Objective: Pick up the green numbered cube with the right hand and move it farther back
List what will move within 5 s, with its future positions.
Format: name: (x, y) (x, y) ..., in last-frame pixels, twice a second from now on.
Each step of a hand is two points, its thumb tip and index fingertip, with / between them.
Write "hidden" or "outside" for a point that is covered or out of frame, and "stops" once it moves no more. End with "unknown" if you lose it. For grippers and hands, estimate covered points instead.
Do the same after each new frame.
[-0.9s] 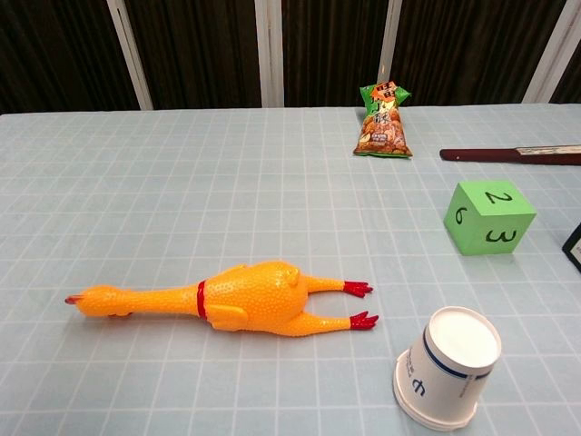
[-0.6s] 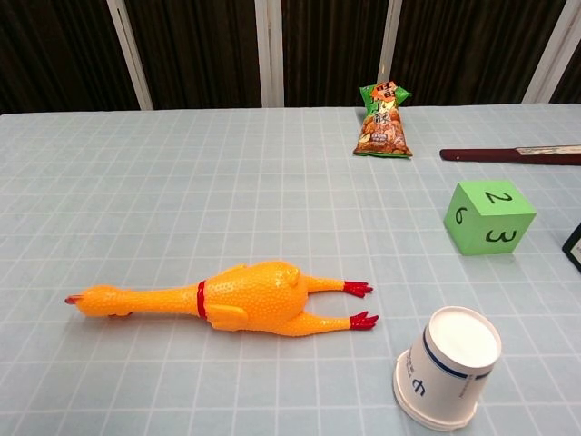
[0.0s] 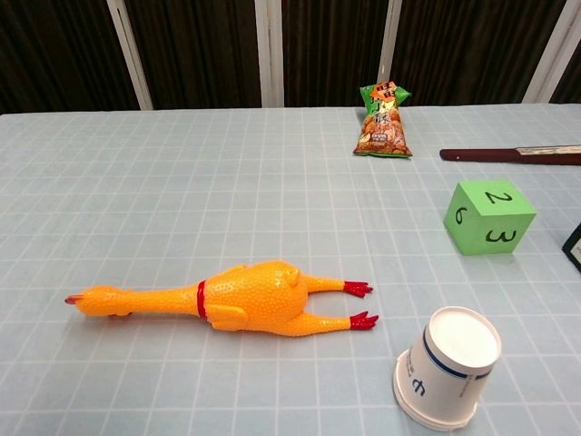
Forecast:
green numbered cube: (488, 216) (488, 216) (488, 216) (488, 216) (488, 216) (488, 216) (489, 216) (494, 216) (501, 216) (511, 216) (522, 214)
right robot hand: outside outside (511, 187)/(448, 172) (480, 208)/(429, 198) (484, 215)/(439, 209) (503, 218)/(458, 215) (512, 219)/(468, 214) (525, 221)/(481, 216) (540, 226)/(494, 223) (560, 226)/(514, 223) (575, 225)/(537, 220)

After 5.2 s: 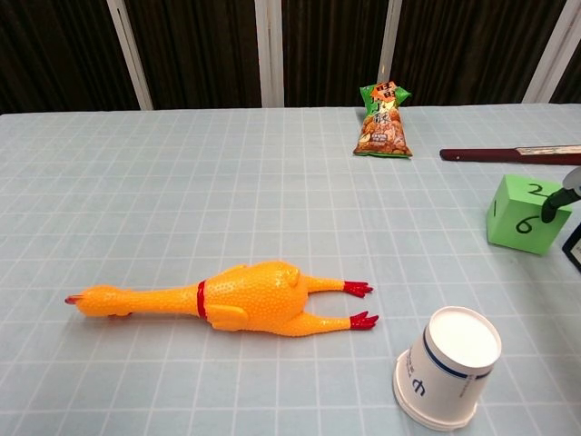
green numbered cube: (527, 213) (535, 210) (537, 203) (543, 204) (544, 207) (539, 203) (531, 193) (538, 196) stops
right robot hand: (579, 224)/(546, 219) (579, 220)/(568, 214) (579, 207)/(575, 199) outside outside outside (579, 191)/(565, 186) (579, 183)/(568, 176) outside outside outside

